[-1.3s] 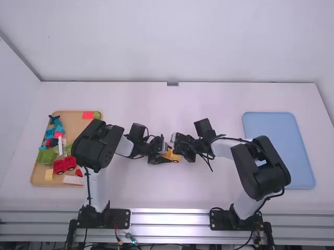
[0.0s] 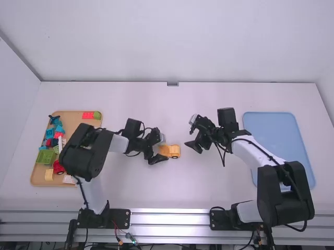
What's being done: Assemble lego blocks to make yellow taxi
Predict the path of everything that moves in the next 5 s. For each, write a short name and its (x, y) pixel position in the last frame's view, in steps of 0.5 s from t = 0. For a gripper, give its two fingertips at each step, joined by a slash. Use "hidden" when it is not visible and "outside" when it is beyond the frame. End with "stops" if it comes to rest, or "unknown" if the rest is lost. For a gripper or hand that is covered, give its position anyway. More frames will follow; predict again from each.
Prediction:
robot's left gripper: (166, 141)/(169, 159) (105, 132)/(122, 140) (48, 174)/(67, 159) (40, 175)/(59, 165) (35, 175)/(53, 168) (39, 170)/(56, 165) (41, 172)/(53, 168) (40, 173)/(53, 167) (42, 172)/(54, 166) (45, 177)/(55, 172) (42, 177)/(54, 172)
robot's right gripper: (185, 143)/(193, 126) (182, 133)/(191, 114) (185, 125)/(195, 106) (187, 116)/(198, 97) (190, 111)/(202, 92) (193, 110)/(206, 91) stops

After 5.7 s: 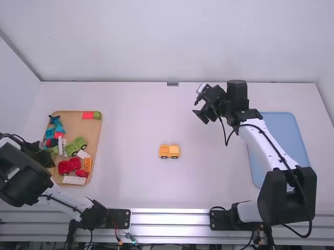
pale yellow curved block: (50, 171) (50, 171) hidden hidden hidden (51, 158) (78, 154) (112, 150) (142, 146) (149, 148) (148, 148)
robot's left gripper: (42, 172)/(55, 166) (42, 172)/(55, 167) (43, 175)/(54, 170) (45, 175)/(56, 170) (49, 172)/(55, 170) (45, 164)/(51, 161) (86, 131)/(91, 132) (133, 127)/(135, 132) (145, 143)/(145, 148) (148, 145)/(148, 151) (150, 137)/(149, 155)
robot's right gripper: (193, 110)/(206, 92) (193, 110)/(206, 91) (193, 110)/(206, 91) (193, 110)/(206, 91) (193, 110)/(206, 91) (193, 111)/(206, 92) (190, 111)/(203, 93) (187, 115)/(200, 100) (191, 113)/(207, 98) (195, 116)/(211, 103) (194, 118)/(211, 104)

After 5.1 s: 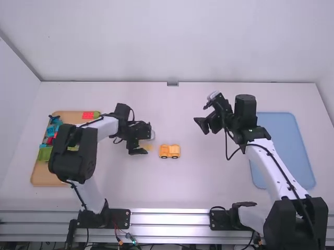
pale yellow curved block: (148, 148) (147, 148) (147, 147) (148, 147) (149, 146) (150, 145) (159, 145) (161, 146) (163, 147) stops
robot's left gripper: (148, 133)/(147, 152) (149, 137)/(150, 153) (147, 141)/(148, 153) (147, 143)/(148, 150) (147, 146)/(148, 151) (148, 145)/(148, 150) (159, 142)/(159, 147) (160, 143)/(160, 149) (163, 144)/(163, 150) stops
robot's right gripper: (194, 119)/(210, 105) (191, 122)/(206, 106) (190, 122)/(205, 106) (190, 123)/(204, 106) (191, 122)/(205, 106) (186, 132)/(198, 115) (178, 153)/(183, 133) (174, 159)/(177, 140) (171, 156)/(173, 137) (172, 160)/(173, 142) (171, 155)/(171, 142)

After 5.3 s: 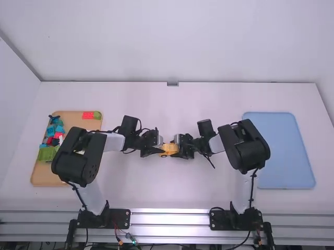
robot's left gripper: (165, 145)/(165, 150) (165, 145)/(165, 150) (164, 145)/(164, 150) (164, 145)/(165, 152) (165, 142)/(166, 155) (165, 142)/(165, 143) (166, 147)/(166, 147) (165, 147)/(165, 147) (142, 111)/(154, 127) (118, 112)/(135, 117) (84, 134)/(103, 126)
robot's right gripper: (171, 154)/(171, 144) (171, 154)/(171, 144) (171, 155)/(171, 144) (171, 155)/(171, 144) (171, 155)/(171, 144) (171, 155)/(171, 144) (171, 155)/(171, 144) (171, 155)/(171, 144) (174, 152)/(174, 141) (177, 156)/(179, 138) (185, 144)/(190, 124)

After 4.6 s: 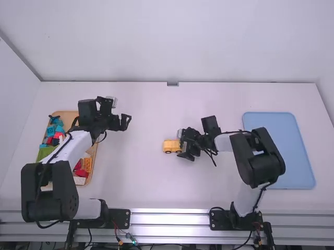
robot's left gripper: (112, 115)/(130, 117) (80, 139)/(99, 129) (74, 152)/(91, 146) (85, 157)/(85, 157) (90, 158)/(90, 158) (83, 159)/(91, 157) (78, 164)/(89, 161) (83, 164)/(94, 161) (82, 168)/(89, 165) stops
robot's right gripper: (178, 154)/(181, 136) (185, 142)/(191, 122) (184, 140)/(190, 120) (184, 138)/(190, 118) (185, 138)/(191, 117) (185, 137)/(191, 116) (185, 135)/(191, 115) stops

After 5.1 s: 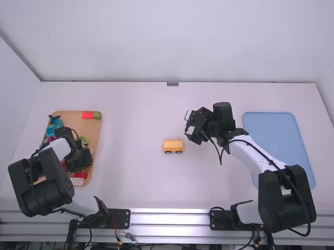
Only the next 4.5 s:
long yellow-orange block: (86, 165) (82, 153) (118, 136) (154, 118) (172, 113) (173, 113) (173, 113) (173, 114) (173, 114) (183, 115)
small dark red block: (81, 175) (84, 170) (85, 168) stops
robot's left gripper: (84, 167)/(90, 165) (83, 154)/(88, 152) (122, 115)/(127, 116) (164, 109)/(165, 114) (173, 114)/(173, 120) (173, 114)/(173, 119) (173, 115)/(173, 120) (173, 116)/(173, 121) (173, 116)/(173, 121) (163, 110)/(167, 125)
robot's right gripper: (185, 133)/(193, 113) (183, 128)/(193, 109) (174, 118)/(187, 102) (176, 118)/(183, 100) (174, 119)/(177, 104) (171, 121)/(173, 109) (172, 119)/(173, 110) (172, 118)/(173, 110) (171, 117)/(171, 111) (180, 111)/(183, 107)

